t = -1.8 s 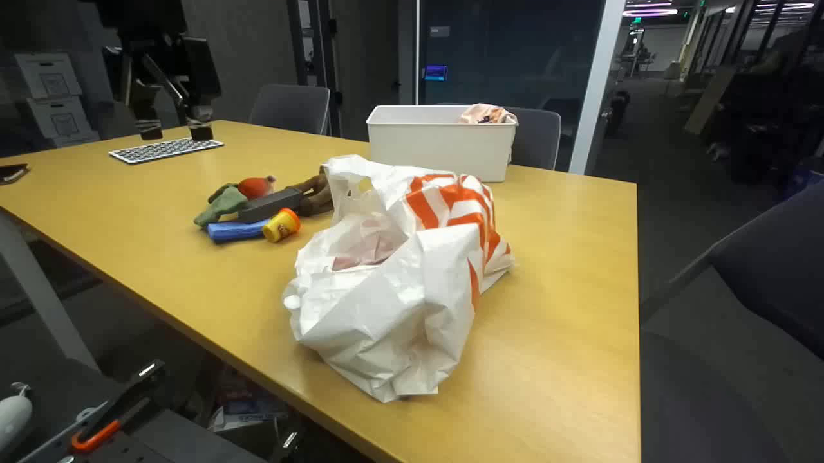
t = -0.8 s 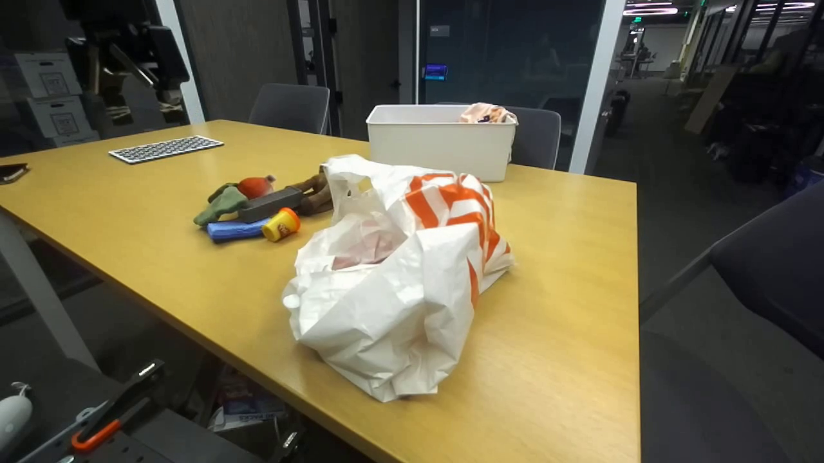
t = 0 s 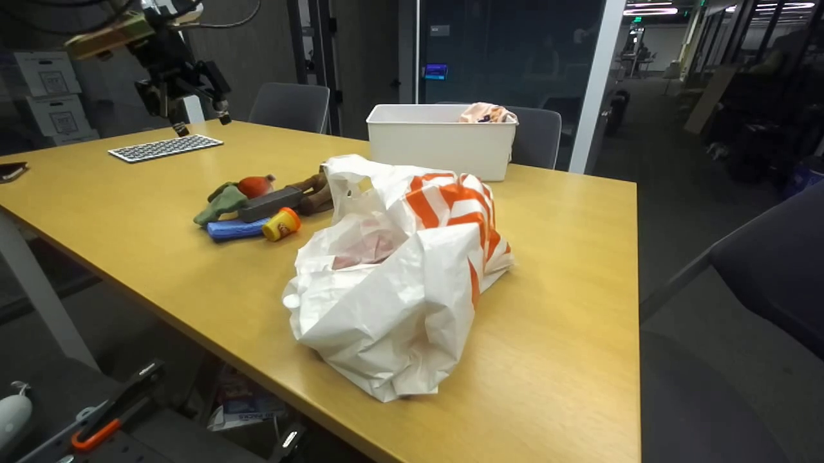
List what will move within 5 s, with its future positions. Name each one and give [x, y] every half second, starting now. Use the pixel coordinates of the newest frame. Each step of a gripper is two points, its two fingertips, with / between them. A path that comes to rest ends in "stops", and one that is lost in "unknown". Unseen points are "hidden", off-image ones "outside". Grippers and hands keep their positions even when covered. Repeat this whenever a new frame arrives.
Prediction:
red plush radish with green leaves: [237, 199] [237, 199] [237, 199] [237, 201] [239, 204] [238, 194] [227, 153] [205, 143] [234, 190] [312, 228] [340, 241]
gripper: [227, 126]/[188, 137] [260, 164]/[225, 169] [264, 177]/[231, 180] [258, 184]/[224, 185] [265, 191]/[243, 193] [253, 180]/[249, 181] [233, 122]/[230, 122] [206, 99]/[204, 101] [237, 160]/[235, 163] [328, 194]/[326, 198] [340, 223]/[338, 225]

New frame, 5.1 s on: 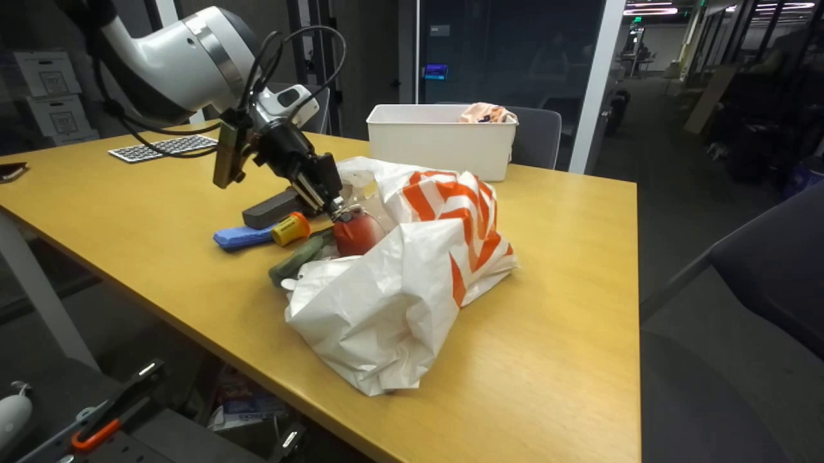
red plush radish with green leaves: [340, 246] [376, 234] [393, 261] [409, 284] stops
dark grey rectangular block: [278, 208] [278, 208] [278, 208] [278, 208] [278, 208] [278, 208] [278, 208] [278, 208] [278, 208] [273, 208] [273, 186]
white and orange plastic bag: [400, 269] [419, 271] [425, 281] [443, 306] stops
gripper: [347, 224]/[346, 226] [394, 213]/[394, 216] [421, 260]/[420, 263] [433, 275]/[433, 291] [361, 172]/[364, 202] [344, 163]/[346, 193] [316, 180]/[307, 197] [274, 167]/[256, 179] [287, 194]/[266, 206] [295, 212]/[279, 218] [297, 189]/[284, 196]

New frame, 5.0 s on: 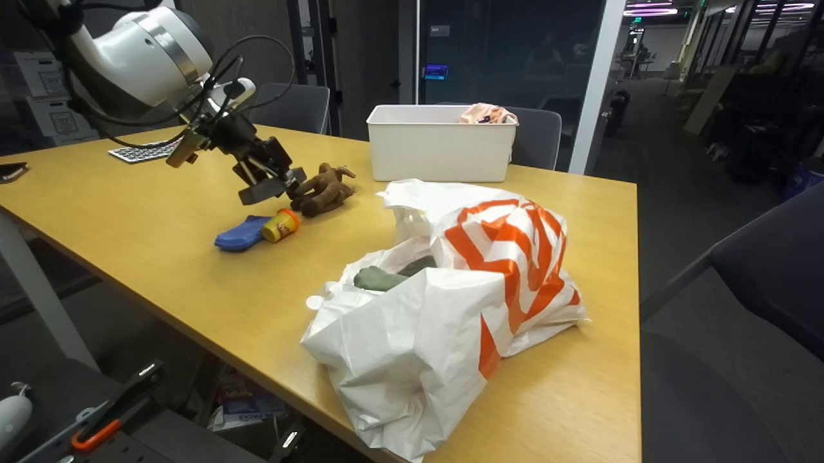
dark grey rectangular block: [273, 186] [309, 203] [361, 255] [378, 262] [372, 250] [344, 246] [350, 244] hidden hidden hidden hidden
white and orange plastic bag: [442, 306] [442, 306] [443, 305] [447, 293] [433, 282] [407, 280] [404, 281] stops
gripper: [297, 189]/[284, 196] [334, 203]/[328, 216] [389, 261]/[388, 275] [400, 279]/[395, 278] [390, 272]/[388, 261] [363, 269]/[368, 252] [369, 264]/[379, 243] [395, 255]/[406, 231] [392, 276]/[410, 237] [353, 263]/[376, 231] [292, 190]/[299, 164]

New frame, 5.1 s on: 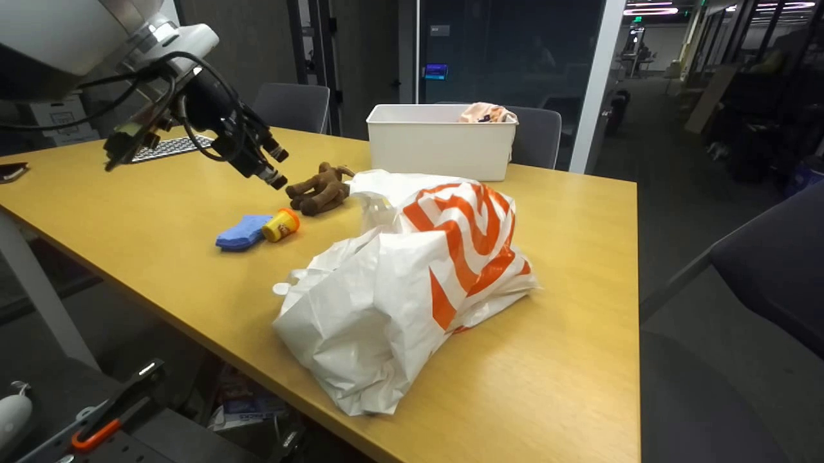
yellow tub with orange lid: [281, 225] [281, 225] [280, 225] [277, 226] [278, 226] [280, 225] [288, 220] [317, 203] [345, 226] [378, 237] [388, 223]
gripper: [282, 185]/[284, 160] [292, 202]/[279, 191] [316, 212]/[289, 208] [308, 214]/[278, 211] [288, 223]/[256, 216] [294, 227]/[274, 223] [301, 221]/[284, 217] [328, 203]/[315, 200] [353, 227]/[347, 225] [394, 248]/[388, 243] [403, 225]/[396, 217]

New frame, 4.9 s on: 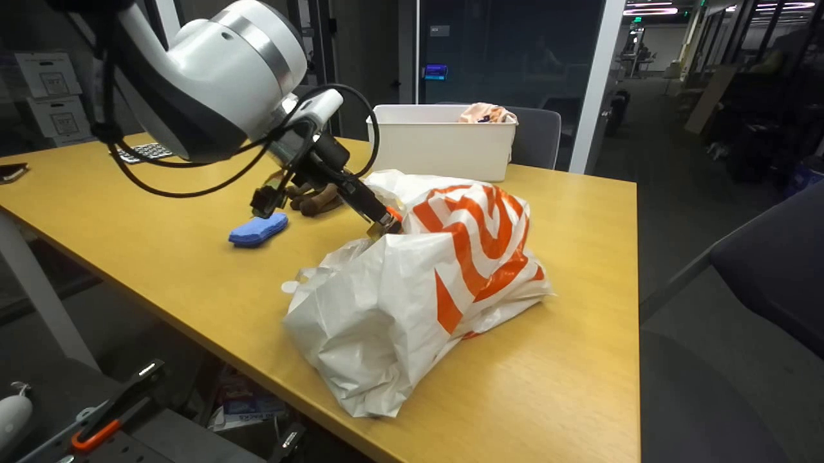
gripper: [398, 230]/[391, 222] [416, 230]/[410, 221] [399, 234]/[390, 216] [349, 210]/[332, 194] [310, 163]/[287, 155] [325, 177]/[303, 169] [336, 196]/[317, 189] [331, 191]/[324, 188] [328, 188]/[325, 187] [333, 178]/[331, 177] [328, 176]/[326, 174]

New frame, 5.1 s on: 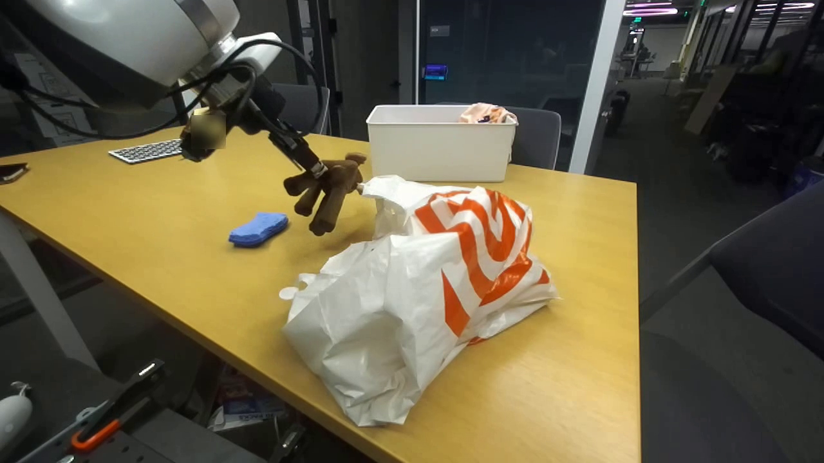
brown plush moose: [327, 186] [330, 159] [312, 153] [279, 197] [303, 255] [324, 258] [348, 224] [364, 232] [413, 232] [426, 231] [401, 223]
white and orange plastic bag: [412, 291] [412, 291] [412, 291] [412, 291] [412, 291] [415, 288] [417, 285] [420, 284] [444, 275] [449, 261] [442, 258]
gripper: [327, 178]/[325, 176] [325, 153]/[324, 151] [304, 141]/[303, 139] [255, 181]/[257, 179] [279, 246]/[282, 244] [307, 245]/[310, 242] [331, 212]/[334, 208] [343, 227]/[346, 224] [413, 224]/[414, 221] [405, 242]/[406, 239] [368, 238]/[369, 234]

